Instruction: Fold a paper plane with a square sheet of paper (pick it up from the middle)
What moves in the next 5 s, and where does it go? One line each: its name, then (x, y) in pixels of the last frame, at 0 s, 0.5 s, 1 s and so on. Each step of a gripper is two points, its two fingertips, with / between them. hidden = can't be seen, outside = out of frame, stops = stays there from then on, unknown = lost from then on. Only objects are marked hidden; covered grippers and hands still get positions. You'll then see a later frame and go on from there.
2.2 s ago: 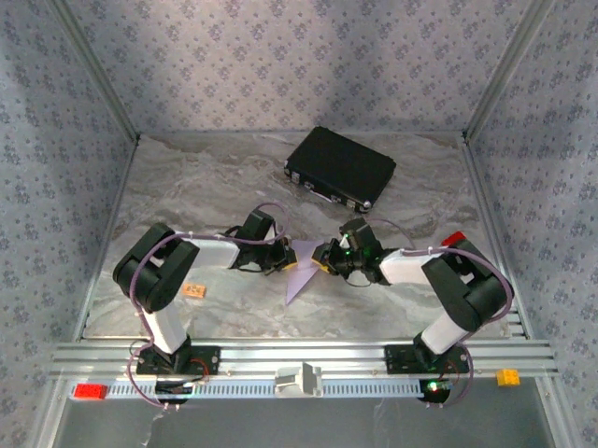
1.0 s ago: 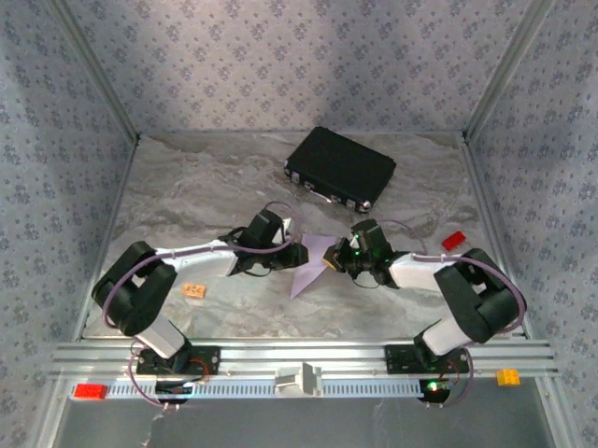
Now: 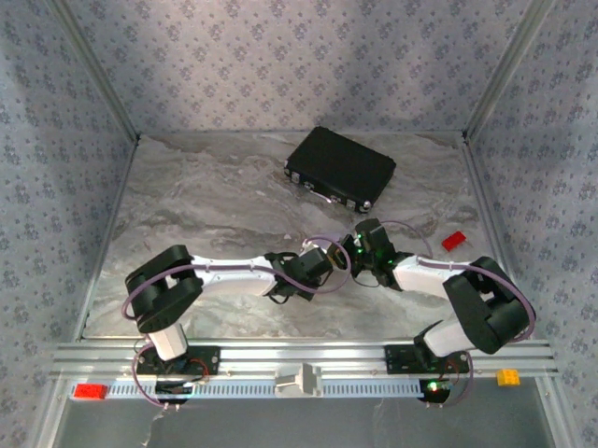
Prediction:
robot's left gripper: (300, 277)/(311, 283) (303, 278)/(310, 282) (305, 278)/(309, 281) (306, 280)/(307, 280) (309, 281)/(309, 281) (311, 282)/(311, 282) (317, 280)/(317, 280) (321, 280)/(321, 280) stops
robot's right gripper: (327, 252)/(327, 252) (327, 253)/(327, 253) (327, 254)/(327, 254) (336, 249)/(340, 255) (349, 248)/(354, 254) (349, 251)/(353, 256) (339, 256)/(341, 257) (329, 258)/(330, 260) (325, 255)/(327, 256) (324, 258)/(326, 258) (321, 260)/(323, 261)

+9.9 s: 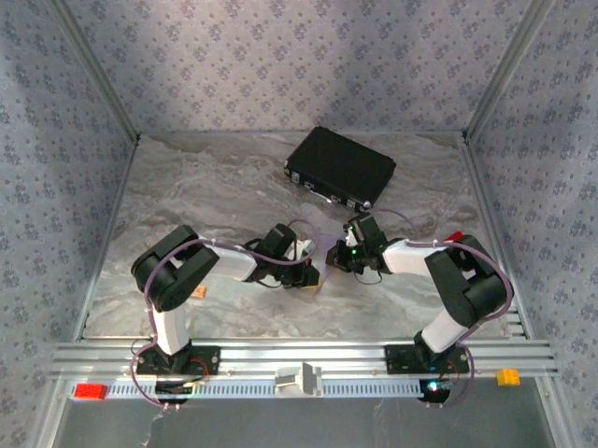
robot's left gripper: (320, 285)/(321, 285) (317, 291)/(318, 290) (315, 292)/(317, 292) (312, 291)/(314, 291) (311, 292)/(311, 292) (310, 293)/(311, 293) (309, 293)/(310, 293) (301, 295)/(303, 295) (326, 272)/(326, 272) (329, 275)/(330, 275) (324, 279)/(325, 279)

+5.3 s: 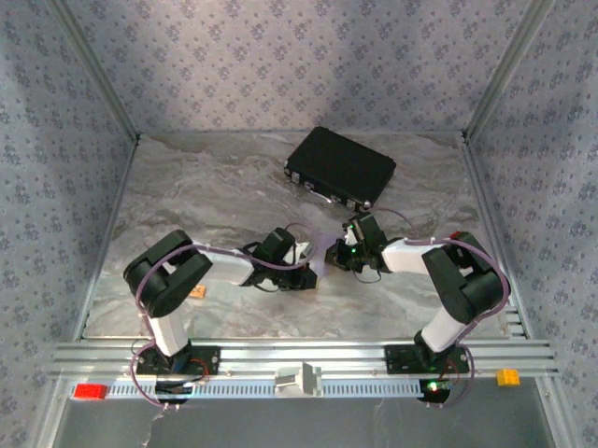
robot's left gripper: (317, 286)/(318, 286) (306, 293)/(307, 293) (323, 267)/(324, 267) (322, 272)/(322, 272) stops
robot's right gripper: (326, 260)/(328, 260) (326, 260)/(328, 260) (326, 260)/(328, 260) (331, 256)/(333, 258) (329, 249)/(332, 250) (330, 250)/(333, 252) (345, 243)/(347, 244) (357, 236)/(358, 237) (340, 239)/(341, 240) (356, 229)/(357, 230) (335, 244)/(335, 245)

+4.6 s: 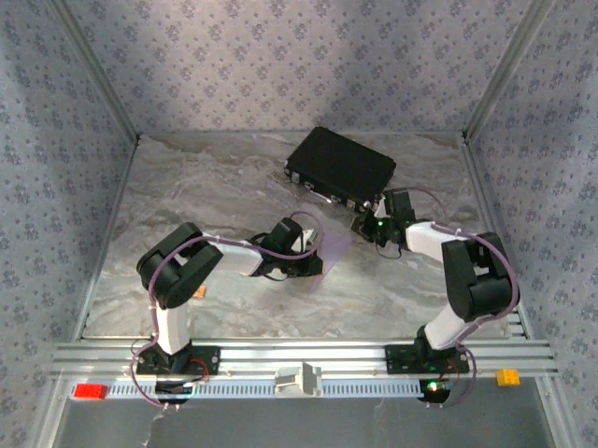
robot's left gripper: (322, 272)/(322, 272) (323, 272)/(323, 272) (326, 270)/(326, 270) (333, 270)/(333, 270) (333, 268)/(333, 268) (331, 271)/(331, 271) (318, 283)/(319, 283) (309, 287)/(310, 287) (315, 283)/(316, 283) stops
robot's right gripper: (352, 228)/(353, 229) (337, 248)/(337, 248) (337, 248)/(337, 248) (336, 248)/(337, 248) (336, 248)/(337, 248) (336, 248)/(336, 248) (335, 250)/(335, 250) (335, 250)/(335, 250) (335, 249)/(336, 250) (322, 258)/(323, 259) (335, 252)/(337, 253)

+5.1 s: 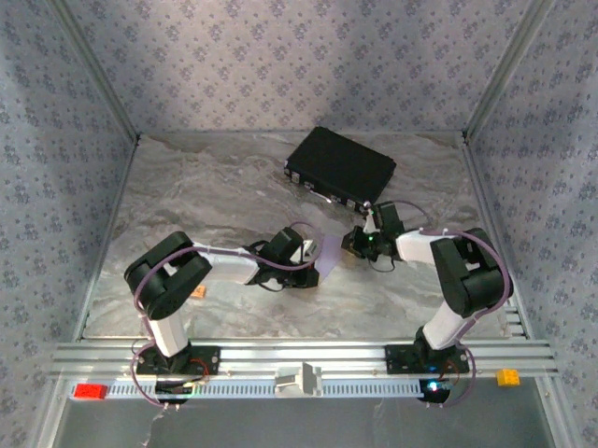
robot's left gripper: (318, 283)/(318, 283) (321, 288)/(322, 288) (308, 268)/(312, 268) (312, 275)/(316, 274) (315, 276)/(319, 275) stops
robot's right gripper: (341, 246)/(343, 247) (349, 241)/(352, 243) (348, 261)/(352, 263) (341, 269)/(345, 271) (338, 272)/(341, 274) (336, 274)/(339, 275) (333, 275)/(335, 276) stops

